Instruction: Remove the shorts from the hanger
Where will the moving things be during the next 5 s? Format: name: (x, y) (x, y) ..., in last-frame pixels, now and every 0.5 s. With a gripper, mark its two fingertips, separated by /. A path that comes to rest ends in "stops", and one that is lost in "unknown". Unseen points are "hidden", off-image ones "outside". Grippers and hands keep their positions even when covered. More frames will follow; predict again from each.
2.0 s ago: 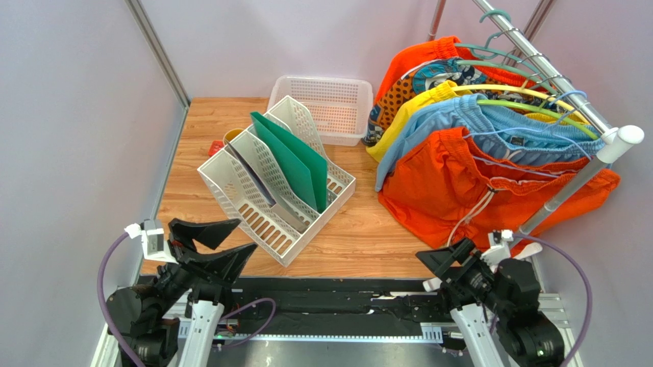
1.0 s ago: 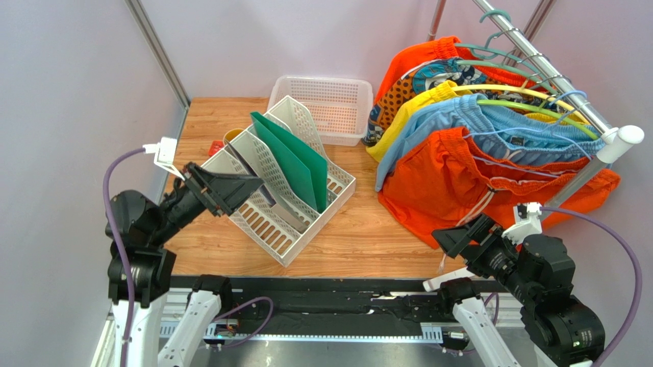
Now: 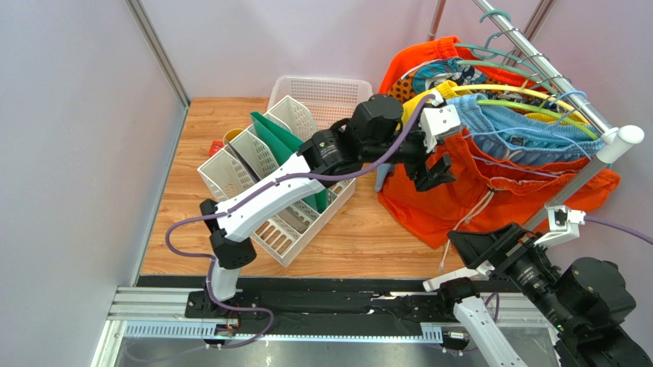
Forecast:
orange shorts with white drawstring: (480, 190) (480, 190) (480, 190) (480, 195) (481, 194) (479, 193) (475, 195) (476, 195) (479, 197) (466, 209) (442, 214)
light blue wire hanger: (533, 147) (533, 147) (533, 147) (534, 148) (534, 147) (536, 140) (541, 133) (543, 133) (546, 137) (520, 163) (491, 166)
robot's left gripper: (445, 145)/(456, 178) (443, 123)/(454, 154) (451, 134)/(458, 154) (457, 152)/(458, 157) (453, 163)/(454, 164) (458, 163)/(458, 163) (467, 159)/(467, 159) (471, 163)/(471, 163) (476, 166)/(476, 166) (462, 185)/(462, 185) (418, 190)/(418, 190)
robot's right gripper: (449, 227)/(469, 236) (457, 225)/(475, 235) (452, 211)/(473, 224) (455, 208)/(477, 222) (456, 208)/(478, 222) (457, 209)/(479, 222) (460, 209)/(481, 222) (461, 209)/(482, 222) (461, 209)/(481, 222) (458, 209)/(478, 224) (438, 223)/(460, 231)

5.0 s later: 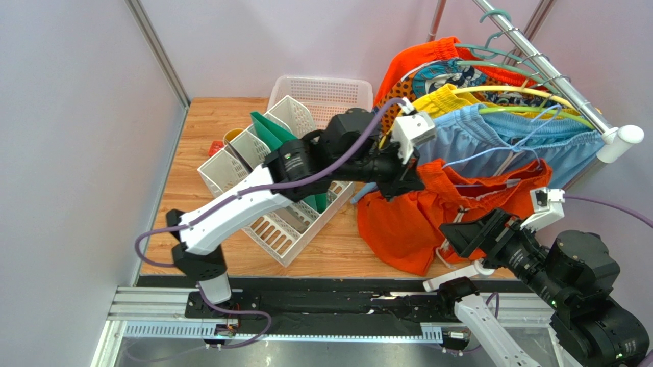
orange shorts with white drawstring: (445, 212) (397, 241) (394, 237) (394, 239) (396, 235) (402, 237) (400, 238) (398, 238) (397, 237) (393, 236) (380, 238)
light blue wire hanger: (496, 164) (427, 194) (412, 179) (416, 189) (426, 181) (432, 187) (432, 188) (430, 188) (429, 189) (422, 192) (410, 184)
robot's left gripper: (426, 187)/(426, 187) (364, 220)/(364, 220) (347, 210)/(347, 210) (352, 216)/(352, 216) (361, 206)/(361, 206) (368, 210)/(368, 210) (359, 197)/(370, 212) (358, 176)/(370, 190) (366, 185)/(367, 186) (348, 181)/(348, 181) (317, 187)/(317, 187)
robot's right gripper: (440, 221)/(463, 230) (423, 222)/(445, 225) (422, 180)/(444, 188) (415, 148)/(439, 156) (418, 151)/(440, 155) (427, 146)/(434, 148) (430, 146)/(432, 147) (427, 146)/(430, 147) (427, 147)/(429, 147) (432, 153)/(434, 154) (434, 157)/(435, 159)

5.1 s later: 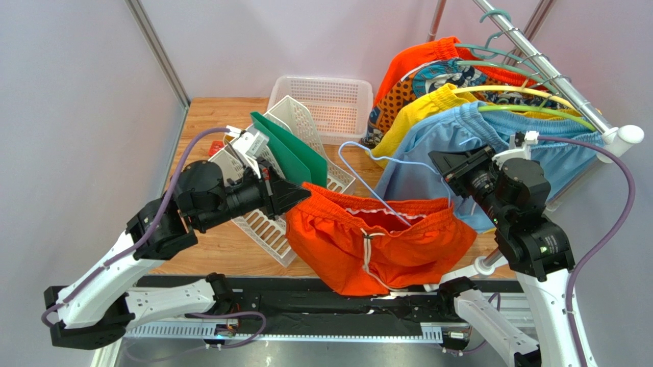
light blue wire hanger: (406, 180) (400, 175) (407, 184) (419, 208) (420, 221) (418, 223) (416, 222) (419, 223) (419, 221) (435, 214) (470, 195)
robot's left gripper: (310, 190)/(310, 190) (328, 184)/(328, 184) (360, 160)/(360, 160) (386, 158)/(400, 161) (356, 162)/(372, 174) (338, 194)/(342, 223) (347, 201)/(360, 223) (353, 221)/(362, 232) (363, 221)/(363, 221) (382, 202)/(382, 202) (411, 189)/(411, 189)
robot's right gripper: (432, 154)/(433, 156) (414, 143)/(415, 145) (432, 136)/(432, 138) (441, 166)/(442, 167) (440, 180)/(442, 181) (431, 179)/(433, 180) (430, 179)/(433, 180) (435, 179)/(437, 180) (434, 182)/(441, 185) (448, 207)/(465, 220) (501, 223)/(513, 239)

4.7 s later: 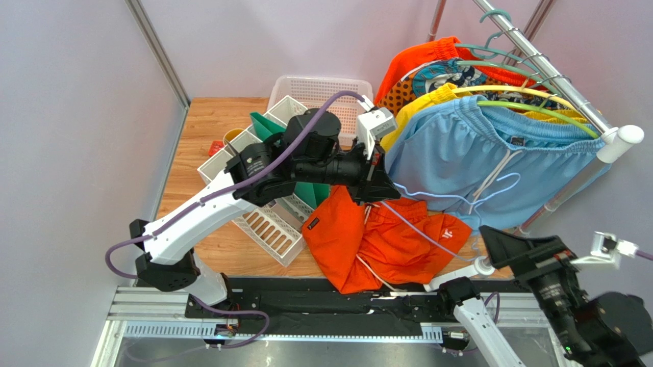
light blue wire hanger: (449, 211) (487, 182) (516, 172) (552, 162) (551, 162) (535, 168) (539, 171) (541, 172) (536, 170) (543, 169) (544, 172)
robot's left gripper: (401, 196)/(401, 196) (434, 163)/(434, 163) (463, 152)/(463, 152) (487, 141)/(487, 141) (479, 145)/(479, 145) (465, 153)/(465, 153) (442, 156)/(453, 172) (367, 177)/(379, 196) (330, 198)/(343, 213) (324, 198)/(338, 212) (305, 209)/(318, 220)
robot's right gripper: (483, 222)/(497, 237) (500, 227)/(510, 241) (517, 243)/(521, 250) (527, 249)/(529, 253) (515, 240)/(520, 248) (510, 235)/(517, 245) (500, 234)/(512, 243) (448, 227)/(470, 228) (401, 218)/(420, 218) (368, 235)/(392, 229) (353, 242)/(385, 243)

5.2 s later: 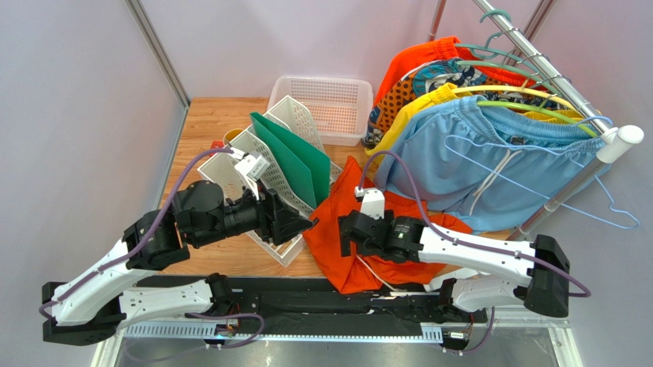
orange shorts with white drawstring: (380, 233) (382, 233) (384, 235) (363, 235) (365, 218) (370, 214) (376, 215) (367, 191) (375, 117) (355, 76) (333, 78)
robot's left gripper: (301, 212)/(314, 222) (296, 214)/(311, 225) (301, 213)/(316, 224) (311, 200)/(327, 214) (345, 179)/(364, 207) (376, 184)/(388, 217) (384, 198)/(384, 198) (367, 166)/(367, 166) (373, 68)/(373, 68) (348, 37)/(348, 37) (330, 49)/(330, 49)
robot's right gripper: (344, 244)/(375, 242) (343, 257)/(371, 251) (361, 256)/(362, 256) (366, 220)/(366, 220) (374, 190)/(374, 190) (366, 179)/(366, 179) (367, 177)/(368, 177) (406, 158)/(427, 162) (421, 174)/(445, 175) (424, 163)/(452, 163) (432, 140)/(466, 141)

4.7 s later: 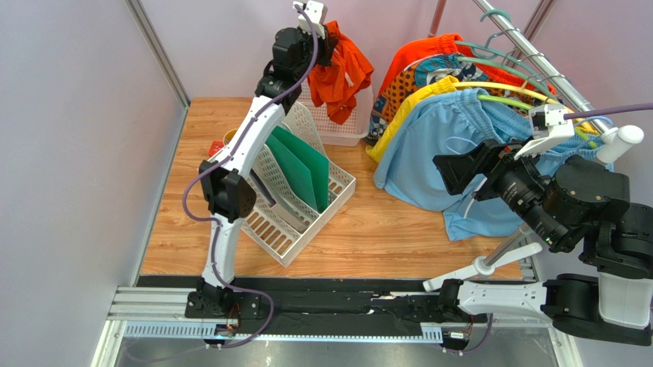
orange shorts with white drawstring: (338, 73) (329, 82) (325, 99) stops
robot's left gripper: (338, 39)/(338, 39) (321, 50)/(321, 50) (310, 50)/(332, 44) (315, 22)/(337, 20) (357, 79)/(370, 88) (397, 96)/(407, 112) (419, 106)/(425, 118) (430, 115)/(435, 130) (430, 122)/(436, 139) (428, 93)/(438, 119) (433, 106)/(440, 127)
robot's right gripper: (432, 154)/(462, 154) (431, 137)/(466, 138) (432, 138)/(467, 140) (426, 147)/(459, 151) (405, 179)/(436, 185) (398, 220)/(424, 228) (401, 220)/(425, 231) (405, 217)/(427, 228) stops

